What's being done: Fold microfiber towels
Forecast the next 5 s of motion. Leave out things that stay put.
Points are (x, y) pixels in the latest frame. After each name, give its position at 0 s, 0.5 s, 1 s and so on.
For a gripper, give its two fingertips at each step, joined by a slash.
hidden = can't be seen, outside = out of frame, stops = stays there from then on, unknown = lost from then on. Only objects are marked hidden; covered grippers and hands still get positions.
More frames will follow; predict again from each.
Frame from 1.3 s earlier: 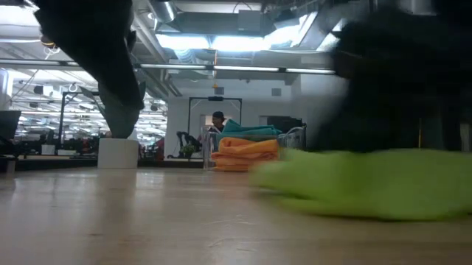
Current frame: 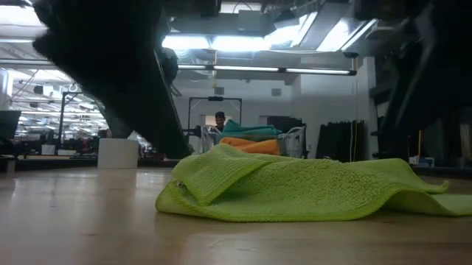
lime green microfiber towel: (313, 187) (319, 185) (324, 184) (328, 183) (328, 183) (328, 183) (330, 183) (330, 183) (334, 180) (337, 177) (340, 175)
robot's left gripper: (183, 152)/(180, 152) (195, 177)/(195, 182) (220, 198)/(225, 208) (231, 201)/(239, 210) (230, 202)/(238, 211) (231, 201)/(240, 210) (235, 196)/(245, 205) (238, 195)/(248, 204) (244, 187)/(255, 194) (246, 185)/(258, 191) (248, 182)/(260, 187)
robot's right gripper: (397, 139)/(380, 143) (399, 137)/(383, 137) (414, 147)/(395, 142) (410, 156)/(395, 146) (384, 161)/(376, 152) (384, 161)/(376, 152) (379, 160)/(372, 152) (375, 158)/(368, 152) (374, 160)/(367, 154) (322, 156)/(328, 153) (302, 153)/(312, 152)

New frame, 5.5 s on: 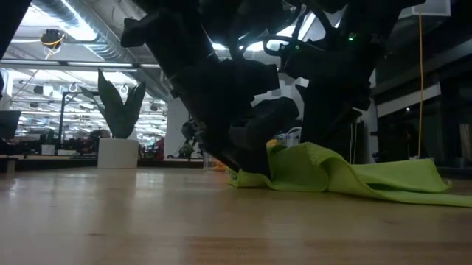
lime green microfiber towel: (342, 174) (342, 174) (342, 174) (342, 174) (343, 174) (341, 175) (336, 178) (332, 180) (324, 187) (321, 187) (319, 187)
robot's left gripper: (252, 179)/(265, 183) (253, 179)/(265, 183) (253, 179)/(265, 183) (253, 179)/(265, 183) (255, 179)/(267, 183) (240, 186)/(250, 193) (224, 201)/(233, 210) (218, 206)/(225, 216) (239, 143)/(245, 144) (231, 155)/(239, 162) (226, 197)/(233, 205)
robot's right gripper: (301, 153)/(312, 152) (301, 152)/(312, 152) (301, 152)/(312, 152) (301, 152)/(312, 152) (300, 152)/(311, 151) (347, 165)/(350, 161) (420, 185)/(408, 175) (427, 204)/(418, 194) (425, 180)/(424, 179) (423, 173)/(422, 173) (420, 172)/(419, 172)

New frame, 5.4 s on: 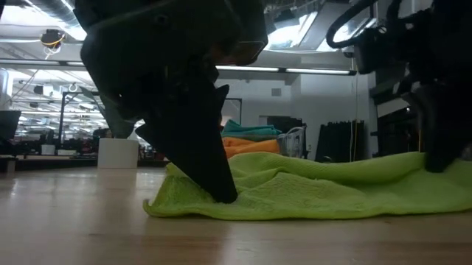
robot's left gripper: (224, 203)/(225, 204) (224, 202)/(224, 202) (231, 195)/(231, 195) (233, 194)/(233, 194) (241, 159)/(241, 159) (236, 151)/(237, 151) (234, 155)/(243, 155) (229, 159)/(236, 159) (210, 186)/(217, 189) (182, 197)/(171, 206) (189, 190)/(173, 202)
robot's right gripper: (428, 173)/(426, 173) (460, 180)/(443, 174) (425, 175)/(412, 169) (412, 192)/(401, 183) (408, 186)/(408, 186) stops

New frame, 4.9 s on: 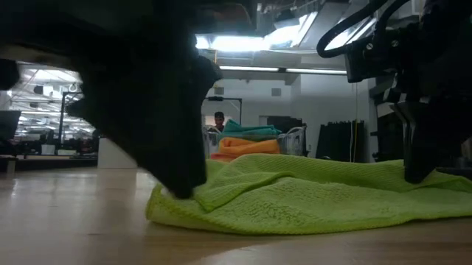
lime green microfiber towel: (313, 194) (313, 194) (313, 193) (313, 191) (313, 189) (316, 181) (317, 180) (313, 189) (305, 197) (288, 204) (232, 205)
robot's left gripper: (198, 183)/(187, 194) (208, 181)/(196, 193) (200, 188)/(188, 197) (196, 192)/(195, 192) (207, 166)/(207, 166) (177, 131)/(177, 131) (148, 132)/(148, 132) (155, 139)/(140, 140) (134, 71)/(114, 67) (140, 38)/(139, 40) (125, 39)/(122, 41)
robot's right gripper: (409, 183)/(408, 183) (407, 183)/(407, 183) (406, 183)/(405, 182) (406, 183)/(405, 182) (401, 152)/(401, 152) (445, 148)/(444, 148) outside outside outside/(466, 147) (249, 190)/(268, 190) (257, 239)/(265, 221)

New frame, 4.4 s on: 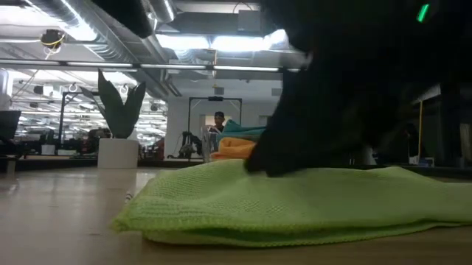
lime green microfiber towel: (299, 204) (243, 205) (188, 206) (190, 204) (207, 201) (187, 198) (167, 192) (194, 189) (203, 191) (212, 193) (218, 193)
robot's left gripper: (150, 34)/(148, 35) (122, 38)/(119, 40) (129, 39)/(127, 39) (129, 37)/(127, 37) (135, 33)/(133, 31) (138, 31)/(136, 29) (139, 30)/(138, 28) (140, 30)/(139, 27) (148, 23)/(149, 18) (151, 21)/(151, 16) (153, 19)/(154, 13)
robot's right gripper: (248, 168)/(266, 172) (267, 233)/(277, 219) (168, 246)/(167, 233) (192, 112)/(196, 124) (222, 157)/(242, 162) (204, 216)/(220, 205) (163, 207)/(167, 203) (203, 117)/(209, 120) (204, 183)/(221, 182) (184, 210)/(192, 205) (233, 92)/(234, 102)

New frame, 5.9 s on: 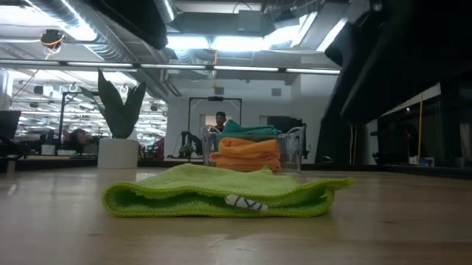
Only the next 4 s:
lime green microfiber towel: (223, 193) (223, 193) (223, 193) (221, 196) (225, 164) (215, 123) (223, 151) (212, 166) (212, 177)
robot's left gripper: (165, 44)/(162, 36) (146, 112)/(131, 110) (136, 193)/(111, 226) (122, 221)/(109, 240) (56, 192)/(56, 192) outside (149, 98)/(149, 98) (150, 128)/(149, 130) (184, 99)/(184, 108)
robot's right gripper: (346, 129)/(325, 132) (334, 154)/(306, 150) (324, 262)/(294, 219) (326, 256)/(318, 241) (386, 219)/(385, 219) (293, 2)/(293, 3) (246, 88)/(246, 87) (240, 133)/(242, 130) (265, 125)/(272, 115)

